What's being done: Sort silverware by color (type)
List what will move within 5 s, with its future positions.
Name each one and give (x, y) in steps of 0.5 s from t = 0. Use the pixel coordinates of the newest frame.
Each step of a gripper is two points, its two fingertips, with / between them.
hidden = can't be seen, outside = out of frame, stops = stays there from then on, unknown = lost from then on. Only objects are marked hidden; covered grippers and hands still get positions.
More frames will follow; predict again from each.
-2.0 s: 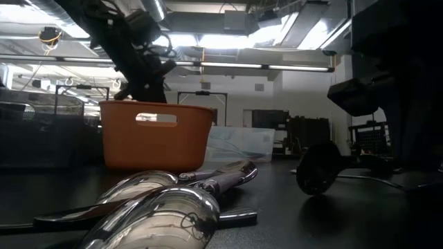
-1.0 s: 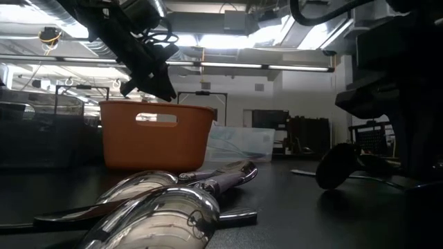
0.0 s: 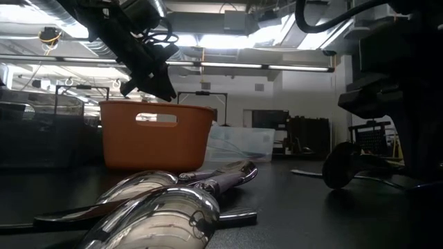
silver spoon: (365, 167) (366, 173) (367, 178) (356, 175) (344, 171) (335, 170) (327, 171) (325, 171) stops
robot's left gripper: (171, 100)/(175, 97) (171, 100)/(175, 97) (171, 100)/(175, 97) (171, 100)/(175, 97) (172, 99)/(176, 97) (179, 93)/(183, 90) (179, 93)/(183, 90) (183, 87)/(185, 83) (182, 83)/(185, 79) stops
robot's right gripper: (417, 181)/(417, 181) (425, 186)/(412, 183) (417, 183)/(415, 183) (415, 181)/(413, 181) (388, 171)/(388, 171) (358, 169)/(358, 169) (363, 172)/(363, 172) (360, 171)/(360, 171) (320, 143)/(312, 143) (316, 168)/(308, 166) (315, 182)/(310, 181)

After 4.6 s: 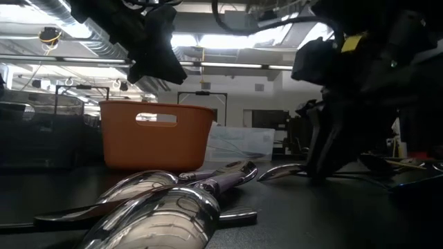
silver spoon: (323, 172) (323, 172) (301, 152) (271, 88) (209, 21) (203, 1) hidden hidden hidden hidden hidden
robot's left gripper: (182, 83)/(185, 79) (182, 83)/(185, 79) (185, 60)/(186, 54) (168, 3)/outside (148, 5)/(145, 0) outside outside outside outside outside outside
robot's right gripper: (317, 176)/(309, 174) (313, 182)/(312, 181) (293, 162)/(293, 162) (265, 95)/(265, 95) outside outside outside outside outside outside outside

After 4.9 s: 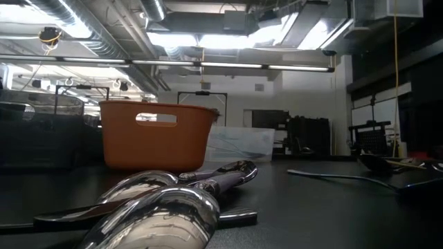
silver spoon: hidden (119, 50) (85, 70) (50, 86) (35, 98) (30, 112) hidden hidden hidden hidden hidden
robot's left gripper: outside (160, 10)/(160, 10) (88, 80)/(88, 80) (34, 94)/(34, 94) (22, 100)/(22, 100) (14, 106)/(18, 104) (16, 104)/(21, 102) (54, 75)/(57, 70) (85, 46)/(85, 38) (95, 51)/(94, 44) (95, 52)/(93, 45)
robot's right gripper: outside outside (250, 20)/(248, 24) (248, 32)/(245, 36) (247, 34)/(245, 37) (248, 34)/(245, 37) (259, 40)/(255, 44) (279, 33)/(275, 41) (310, 63)/(313, 70) (335, 109)/(342, 113) (337, 170)/(345, 170)

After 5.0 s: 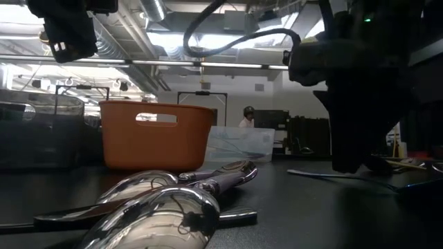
metallic blue utensil: (371, 181) (368, 181) (364, 181) (367, 166) (303, 79) (256, 86) (233, 109) (230, 130) (235, 138) (236, 143) (235, 147)
robot's left gripper: (95, 52)/(93, 44) (94, 52)/(93, 45) (94, 52)/(93, 45) (95, 52)/(94, 45) (113, 57)/(112, 51) (132, 58)/(133, 54) (138, 59)/(140, 56) stops
robot's right gripper: (337, 170)/(345, 170) (334, 185)/(342, 185) (334, 192)/(338, 192) (343, 168)/(343, 168) (266, 80)/(266, 80) (223, 70)/(223, 70) (216, 99)/(216, 99) (215, 121)/(215, 121) (226, 128)/(226, 128) (229, 130)/(229, 130) (228, 130)/(229, 130)

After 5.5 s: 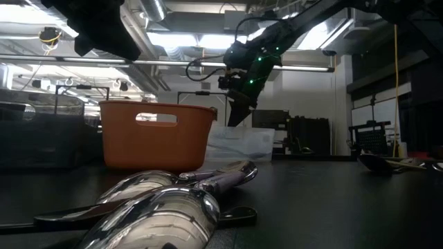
robot's right gripper: (229, 128)/(231, 128) (249, 92)/(250, 93) (291, 77)/(289, 79) (319, 66)/(314, 70) (337, 63)/(334, 64) (372, 45)/(371, 45) (424, 103)/(433, 106) outside outside outside outside

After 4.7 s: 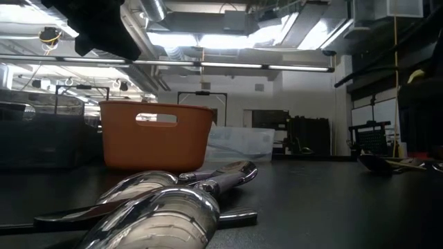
purple-handled utensil: (436, 166) (437, 167) (437, 167) (422, 162) (332, 122) (250, 90) (200, 91) (170, 106) (169, 115) hidden hidden
robot's right gripper: outside outside outside (436, 167)/(436, 167) (348, 128)/(348, 128) (232, 80)/(232, 80) (194, 81)/(194, 81) (166, 97)/(166, 97) (171, 114)/(171, 115) (171, 115)/(173, 118) (170, 113)/(177, 120)

